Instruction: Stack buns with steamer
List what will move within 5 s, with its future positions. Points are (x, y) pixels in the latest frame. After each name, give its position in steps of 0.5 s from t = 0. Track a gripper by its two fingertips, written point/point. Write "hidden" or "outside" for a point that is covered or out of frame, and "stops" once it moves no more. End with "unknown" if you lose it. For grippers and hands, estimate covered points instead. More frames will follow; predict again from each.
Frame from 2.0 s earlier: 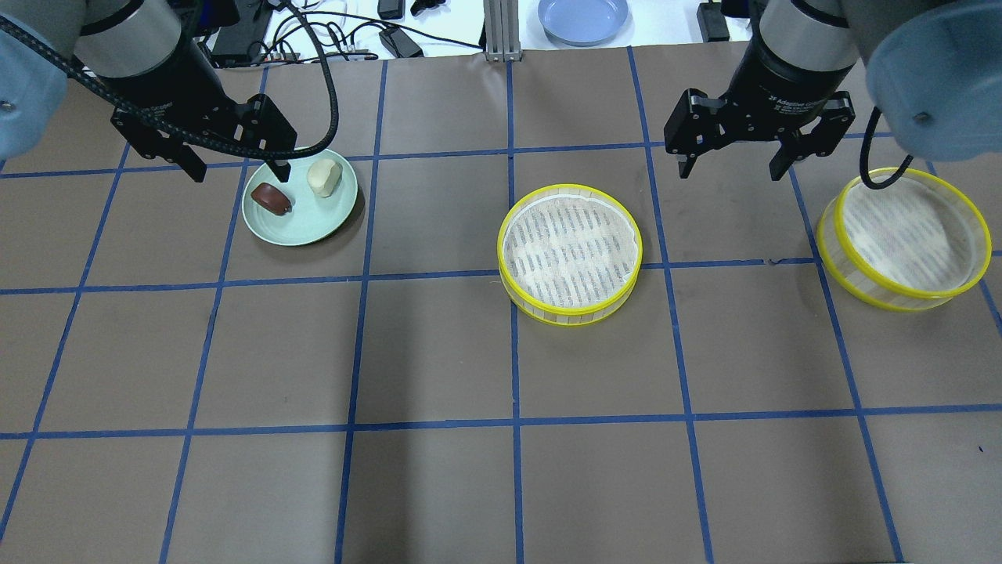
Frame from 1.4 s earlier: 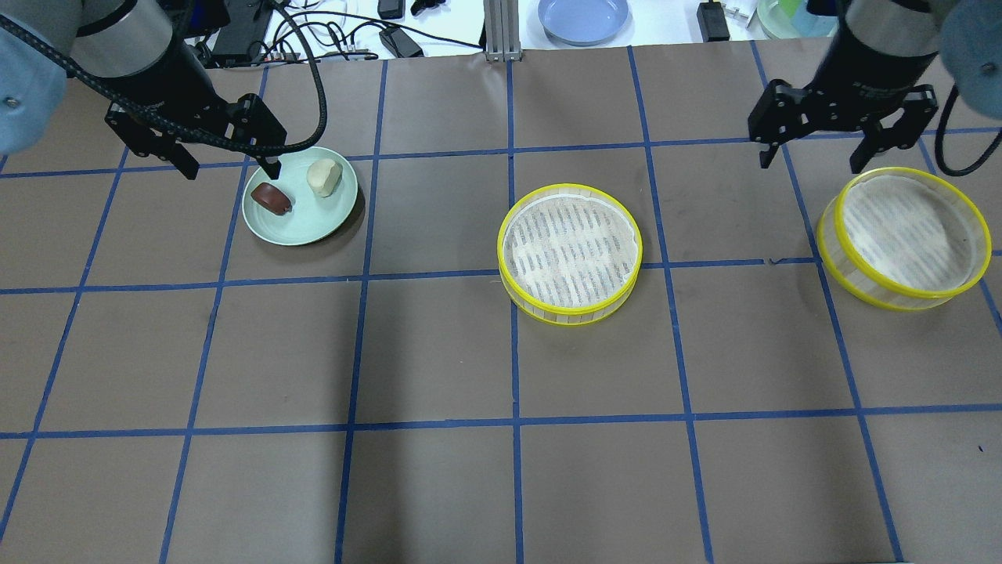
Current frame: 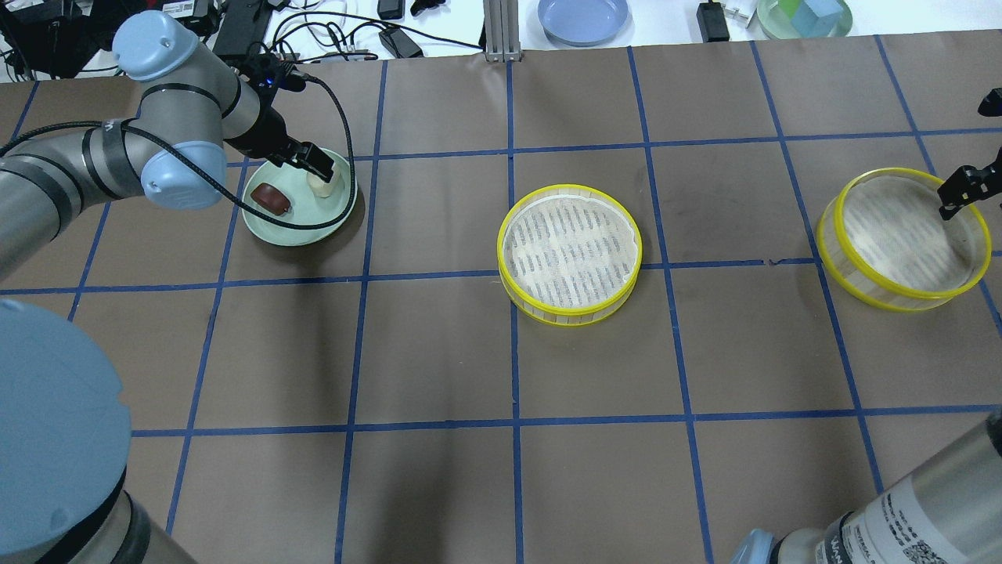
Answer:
white bun: (324, 175) (324, 175) (324, 175) hidden hidden hidden hidden (545, 243) stops
yellow-rimmed steamer tray: (903, 238) (903, 238) (904, 237) (912, 218) (919, 200) (905, 192) (892, 188) (879, 188) (814, 192) (730, 197) (646, 202)
robot's left gripper: (289, 165)/(331, 179) (309, 183)/(346, 195) (317, 192)/(338, 199) (312, 172)/(319, 174) (369, 146)/(377, 146) (472, 171)/(479, 170) (528, 216)/(537, 216) (526, 240)/(552, 238) (490, 217)/(546, 212) (385, 171)/(440, 178) (300, 171)/(348, 189)
robot's right gripper: (943, 216)/(998, 211) (946, 231)/(980, 226) (967, 227)/(972, 226) (994, 202)/(1000, 202) (1000, 196)/outside (983, 185)/(989, 185) (972, 186)/(978, 186) (954, 189)/(961, 189) (940, 186)/(946, 186) (847, 189)/(854, 190) (728, 210)/(734, 211)

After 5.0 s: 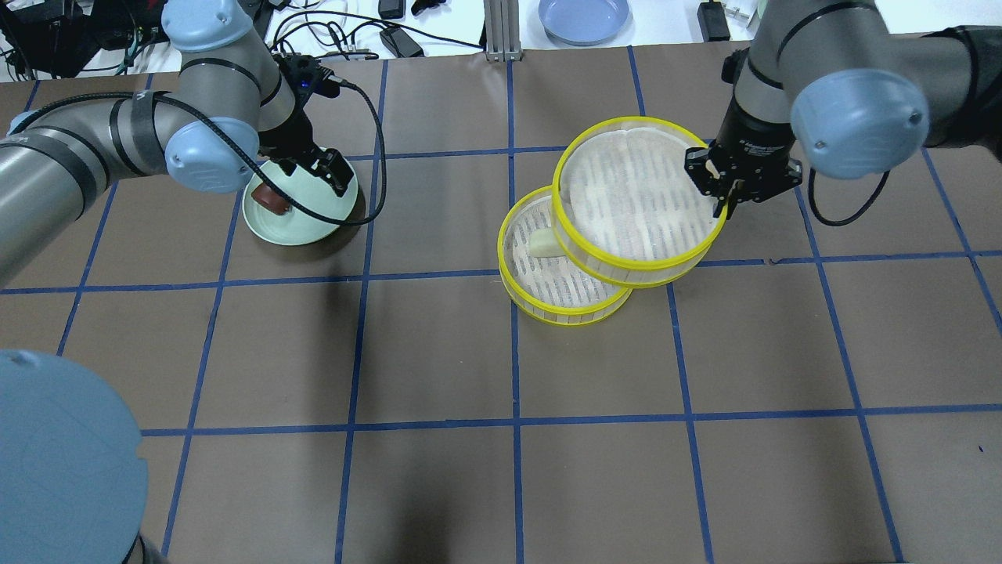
brown bun: (271, 197) hidden hidden hidden hidden hidden hidden hidden hidden hidden (553, 196)
yellow-rimmed steamer tray: (639, 202) (616, 212) (593, 221) (573, 229) stops
robot's left gripper: (296, 172)/(343, 191) (261, 179)/(301, 205) (256, 183)/(292, 210) (260, 193)/(289, 218) (264, 190)/(275, 198) (271, 164)/(282, 170) (313, 142)/(321, 144) (372, 129)/(381, 129) (455, 150)/(464, 146) (512, 184)/(520, 179) (529, 225)/(559, 202)
robot's right gripper: (720, 213)/(726, 213) (662, 240)/(668, 241) (650, 242)/(655, 243) (641, 244)/(646, 245) (641, 246)/(646, 247) (641, 248)/(646, 249) (640, 249)/(647, 251) (628, 227)/(666, 236) (655, 179)/(729, 195) (679, 157)/(765, 176) (687, 146)/(776, 165)

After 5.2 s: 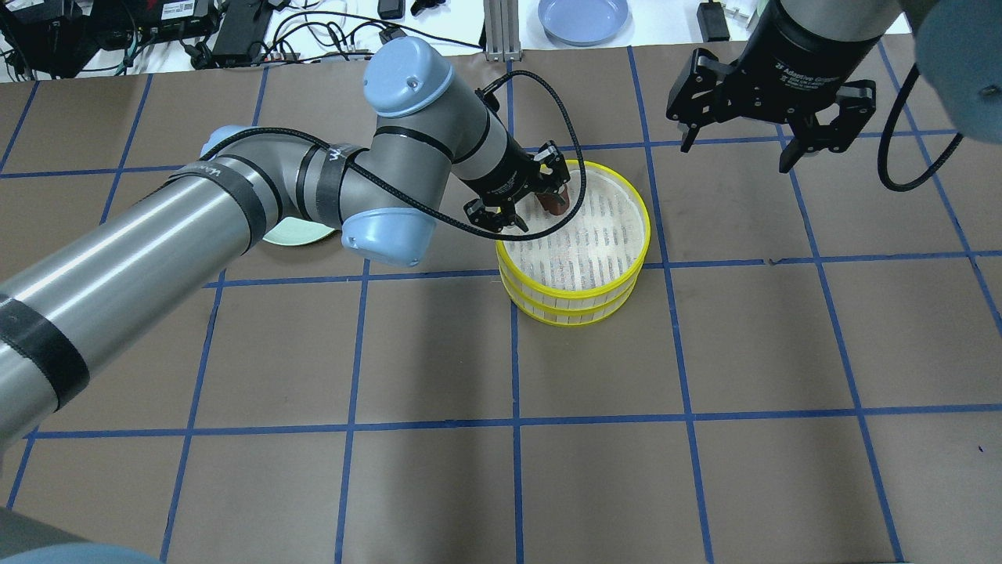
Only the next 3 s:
robot's left gripper: (523, 228)/(568, 194) (484, 196)/(536, 159) (353, 155)/(414, 136) (251, 153)/(318, 144) (204, 170)/(280, 165) (187, 175)/(265, 172) (184, 174)/(263, 170)
robot's right gripper: (688, 144)/(778, 162) (693, 148)/(785, 157) (715, 156)/(810, 152) (718, 159)/(813, 153) (716, 160)/(809, 147) (703, 158)/(793, 147) (702, 159)/(793, 149)

